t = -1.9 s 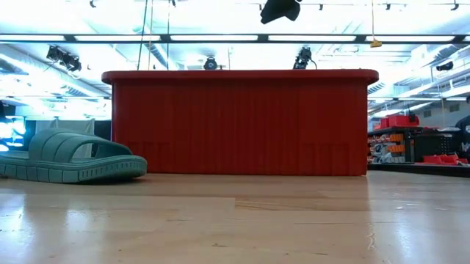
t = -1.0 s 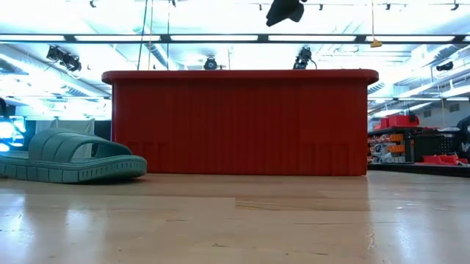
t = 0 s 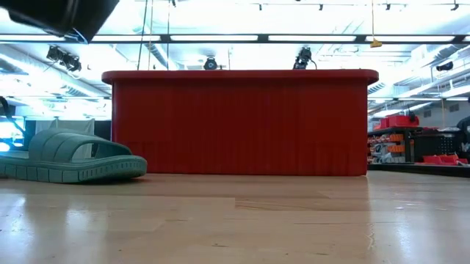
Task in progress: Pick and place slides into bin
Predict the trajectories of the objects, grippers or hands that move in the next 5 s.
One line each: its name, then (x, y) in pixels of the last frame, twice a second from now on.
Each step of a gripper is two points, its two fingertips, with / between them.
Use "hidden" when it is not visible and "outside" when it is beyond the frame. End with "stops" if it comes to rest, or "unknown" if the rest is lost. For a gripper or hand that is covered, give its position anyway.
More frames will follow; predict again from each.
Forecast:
pink slide sandal: hidden hidden hidden hidden hidden (371, 175) (373, 180) (373, 180) (367, 181) (335, 185) (301, 182)
robot's left gripper: outside outside outside outside outside outside outside (302, 41)/outside (307, 104)/(345, 83) (283, 150)/(310, 154) (240, 141)/(255, 148)

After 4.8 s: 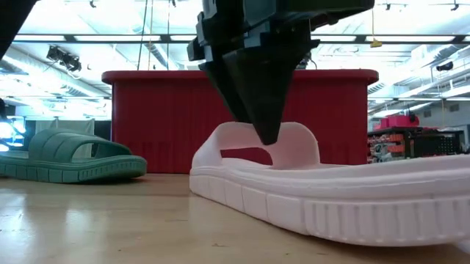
pink slide sandal: (316, 188) (279, 175) (254, 123) (236, 47) hidden (197, 13) (198, 61) hidden hidden hidden hidden
robot's left gripper: (238, 141)/(254, 149) (221, 137)/(228, 143) (205, 140)/(205, 141) (180, 18)/(180, 17) outside outside (199, 68)/(199, 69) (183, 105)/(183, 105) (174, 127)/(174, 127) (178, 124)/(179, 127) (187, 117)/(190, 122)
robot's right gripper: outside outside outside outside outside outside/(323, 7) (294, 38)/(294, 42) (290, 45)/(291, 48) (266, 31)/(268, 36) (251, 18)/(255, 25) (251, 19)/(255, 25)

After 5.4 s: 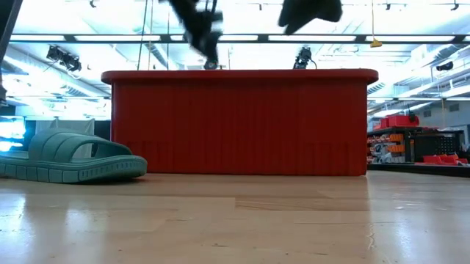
green slide sandal: hidden hidden hidden hidden (442, 185) (437, 185) (437, 185) (416, 185) (394, 191) (372, 168) (351, 138)
robot's left gripper: (213, 64)/(218, 66) outside outside outside outside outside outside outside outside outside outside
robot's right gripper: (279, 24)/(284, 33) outside outside outside outside outside outside outside outside outside (429, 30)/(429, 31)

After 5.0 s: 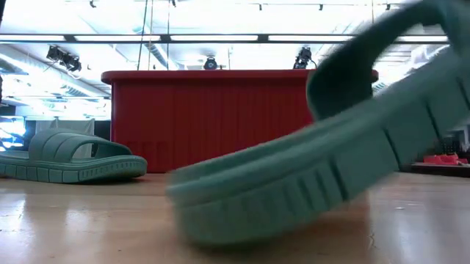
green slide sandal: (351, 138) (312, 28) (312, 18) (328, 64) hidden hidden hidden hidden hidden hidden hidden
robot's right gripper: (429, 30)/(429, 31) outside outside (322, 44)/(322, 44) (309, 96)/(309, 96) (313, 87)/(313, 87) (287, 85)/(287, 85) (294, 105)/(296, 106) (296, 110)/(305, 114) (291, 89)/(300, 95) (277, 69)/(283, 77)

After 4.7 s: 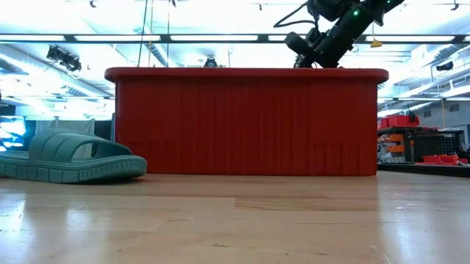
green slide sandal: (68, 159) (68, 159) (68, 159) (68, 159) (68, 159) (69, 159) (79, 160) (83, 160) (84, 160) (86, 159) (88, 159)
robot's left gripper: outside outside outside (34, 41)/(31, 33) (43, 51)/(53, 39) (43, 122)/(53, 113) (66, 143)/(78, 132) (80, 128)/(92, 112) (78, 138)/(92, 123) (98, 139)/(111, 125) (108, 157)/(118, 147)
robot's right gripper: (292, 87)/(300, 93) (266, 19)/(268, 33) outside outside outside outside outside stops

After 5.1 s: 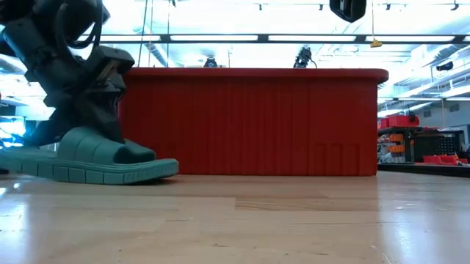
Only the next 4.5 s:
green slide sandal: (88, 158) (169, 12) hidden (211, 62) hidden hidden hidden hidden hidden hidden
robot's left gripper: (111, 155)/(118, 148) outside outside (218, 48)/(219, 47) (214, 111)/(214, 110) (212, 131)/(213, 130) (207, 136)/(217, 126) (208, 124)/(218, 111) (211, 99)/(218, 86) (211, 80)/(217, 66)

